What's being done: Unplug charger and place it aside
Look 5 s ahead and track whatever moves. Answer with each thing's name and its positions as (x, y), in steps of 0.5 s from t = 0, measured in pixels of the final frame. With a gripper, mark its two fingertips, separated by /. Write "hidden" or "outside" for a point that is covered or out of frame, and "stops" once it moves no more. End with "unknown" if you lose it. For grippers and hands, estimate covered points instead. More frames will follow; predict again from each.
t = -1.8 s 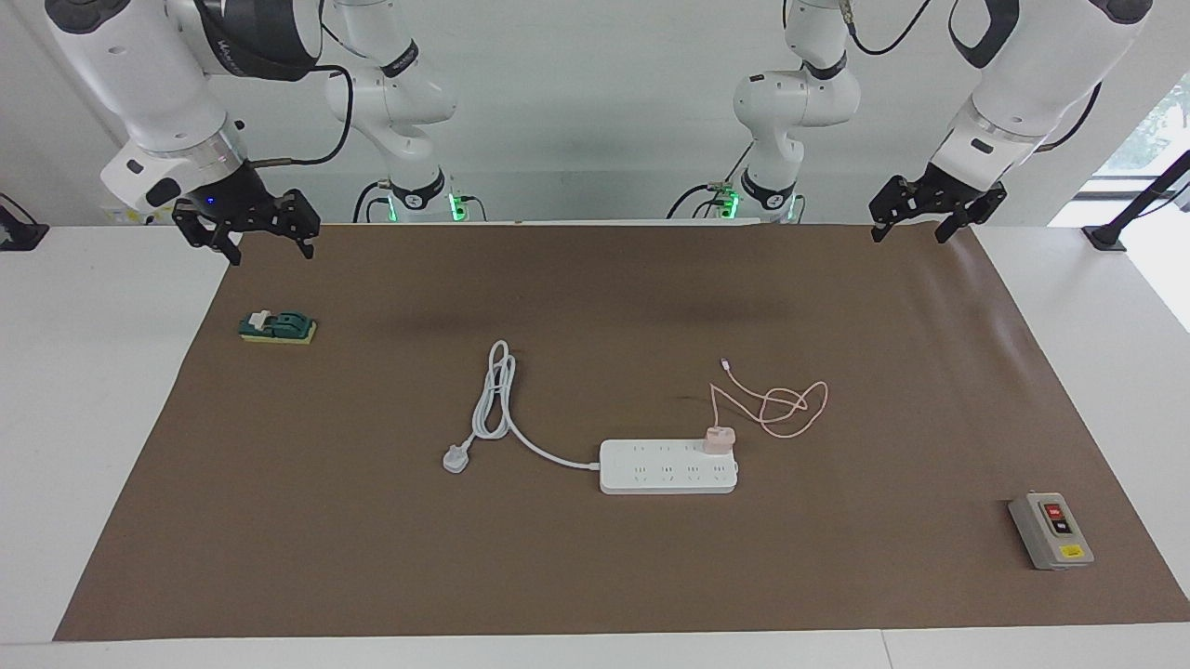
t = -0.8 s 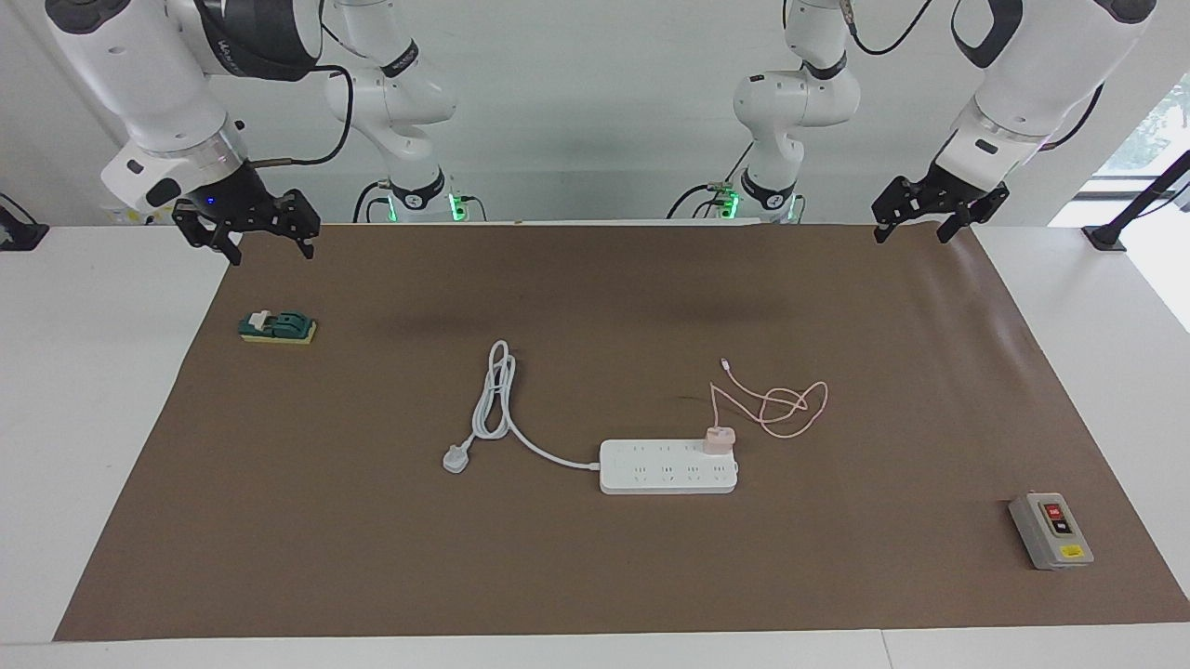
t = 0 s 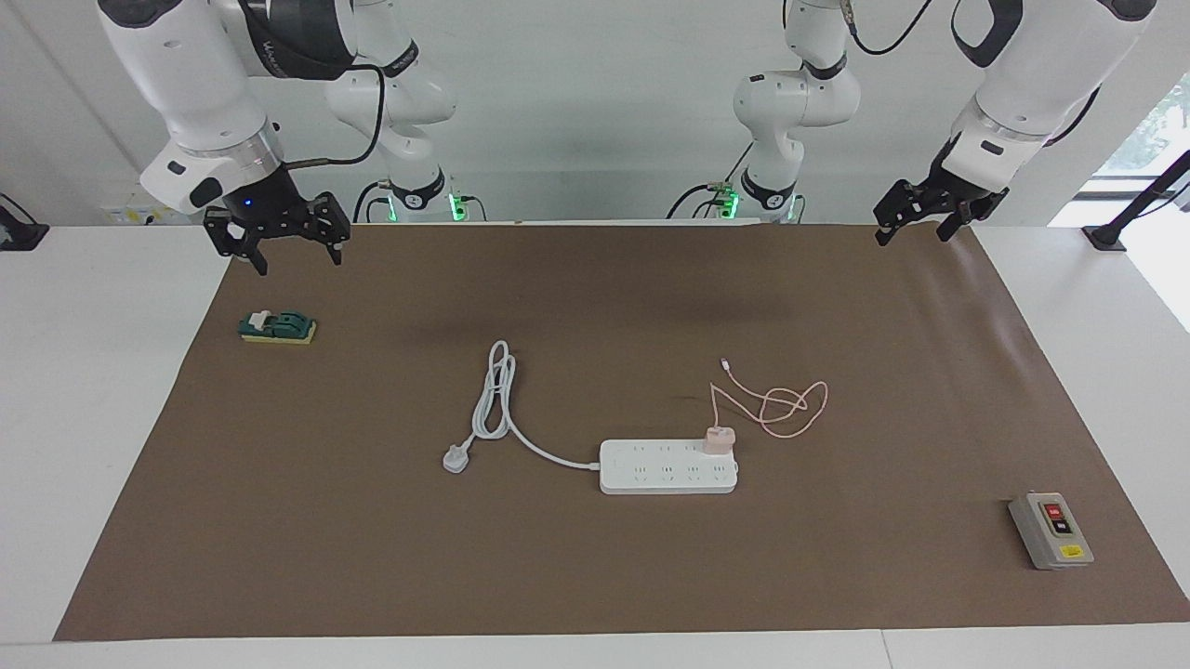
robot's left gripper: (885, 240)/(941, 235) (886, 245)/(938, 232) (891, 252)/(932, 229) (888, 264)/(904, 226) (882, 259)/(918, 232) (895, 246)/(954, 244) (895, 244)/(955, 245) (890, 250)/(944, 242) (899, 276)/(912, 239) (823, 332)/(814, 284) (787, 418)/(774, 364)
robot's right gripper: (267, 269)/(335, 260) (308, 292)/(374, 280) (349, 314)/(412, 301) (389, 333)/(451, 319) (461, 373)/(518, 352) (495, 393)/(536, 355) (499, 388)/(547, 356) (535, 390)/(583, 392) (596, 384)/(611, 426) (620, 415)/(613, 464) (617, 391)/(620, 440)

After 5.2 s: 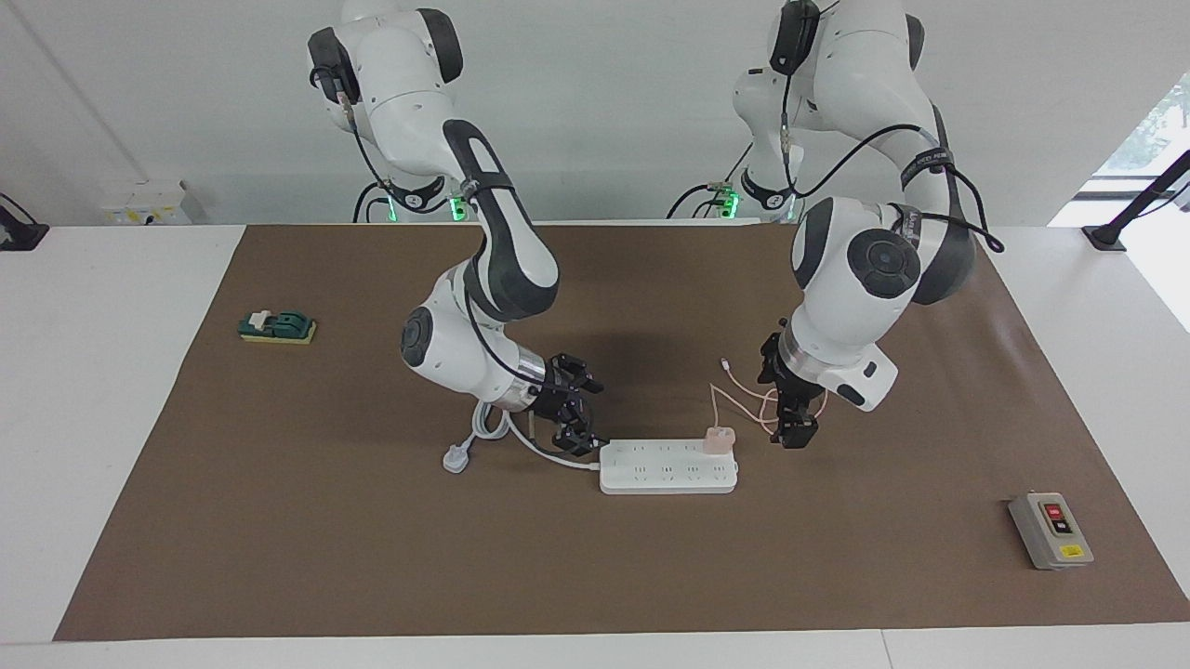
pink charger with cable: (720, 440) (720, 440) (720, 440) (720, 440) (720, 440) (720, 440) (720, 440) (720, 440) (720, 440) (720, 436) (730, 414)
robot's left gripper: (781, 438)/(767, 384) (765, 453)/(752, 399) (742, 458)/(730, 407) (733, 456)/(722, 406) (728, 457)/(716, 407) (728, 458)/(717, 412) (720, 452)/(715, 428) (720, 451)/(717, 435) (720, 451)/(717, 435) (721, 446)/(718, 429) (728, 424)/(726, 407)
robot's right gripper: (600, 393)/(605, 442) (616, 404)/(627, 450) (618, 416)/(630, 462) (614, 428)/(626, 475) (617, 441)/(628, 489) (625, 442)/(636, 489) stops

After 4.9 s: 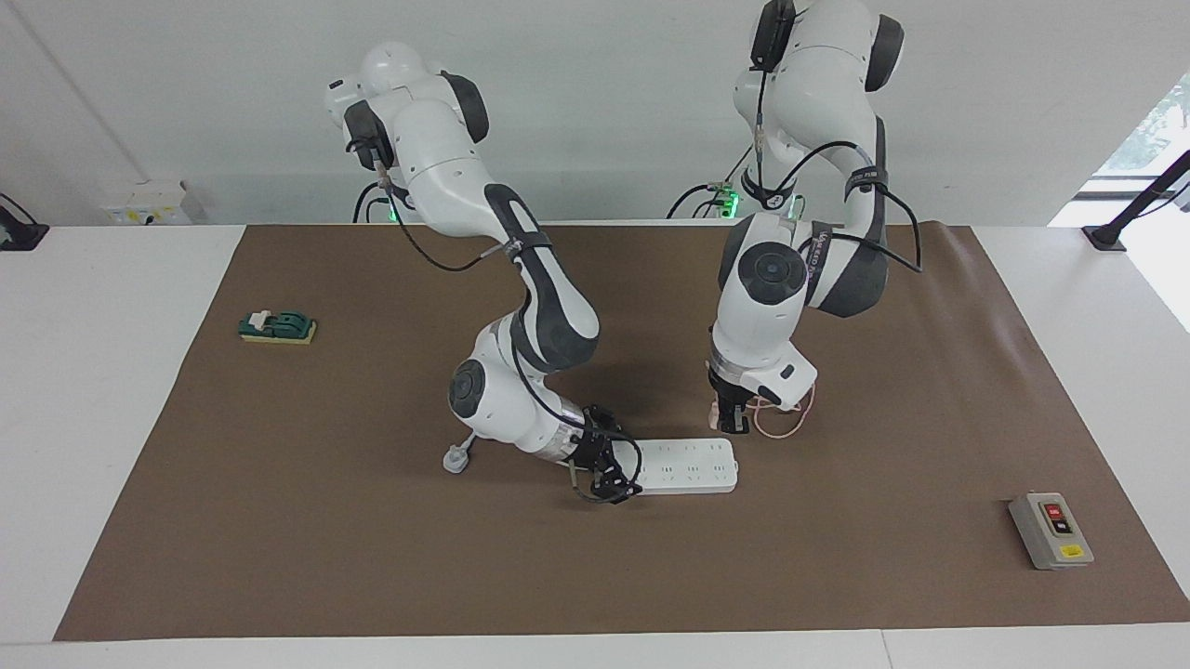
pink charger with cable: (723, 418) (756, 396) (804, 370) (866, 355) (877, 362) stops
robot's left gripper: (727, 426)/(724, 409) (756, 407)/(759, 390) (797, 372)/(809, 359) (862, 341)/(878, 335) (877, 349)/(893, 346) (867, 339)/(909, 333) (893, 302)/(941, 298) (925, 236)/(981, 230) (928, 222)/(985, 216) (931, 218)/(989, 212) (912, 228)/(971, 225)
robot's right gripper: (627, 444)/(637, 489) (627, 444)/(637, 489) (624, 442)/(636, 489) (604, 440)/(626, 482) (509, 424)/(559, 440) (391, 409)/(448, 413) (345, 360)/(406, 363) (312, 312)/(376, 316) (301, 281)/(366, 285) (290, 270)/(357, 272) (273, 252)/(340, 254)

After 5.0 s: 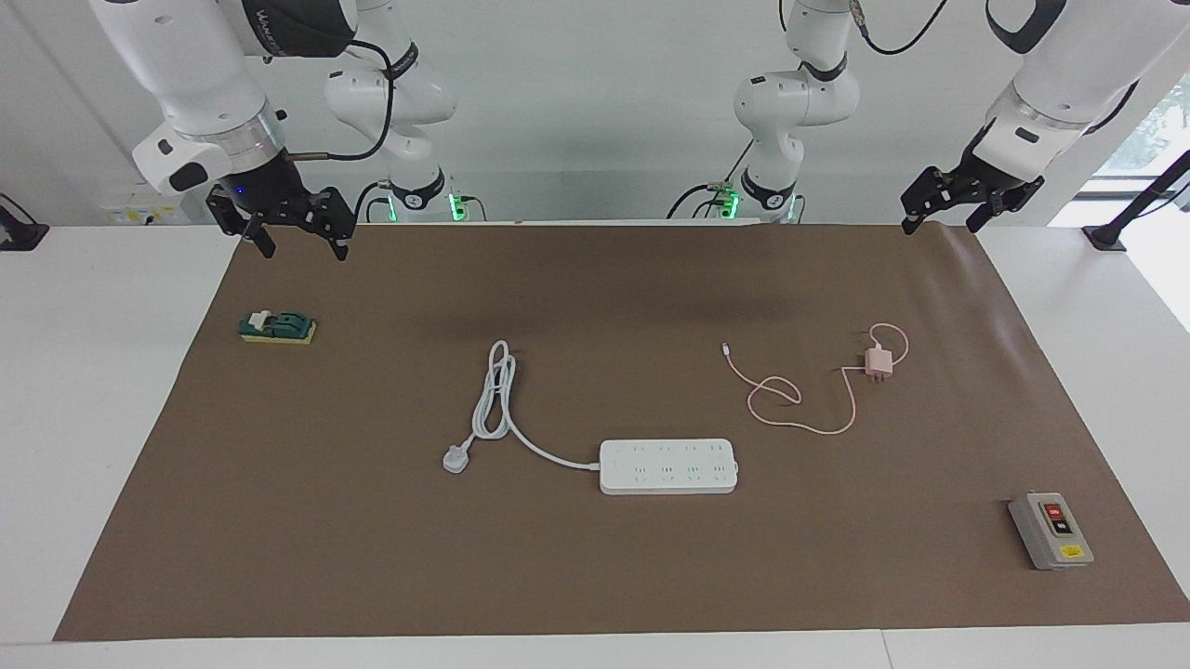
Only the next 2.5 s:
robot's right gripper: (273, 252)/(340, 254) (270, 256)/(337, 258) (250, 260)/(316, 264) stops

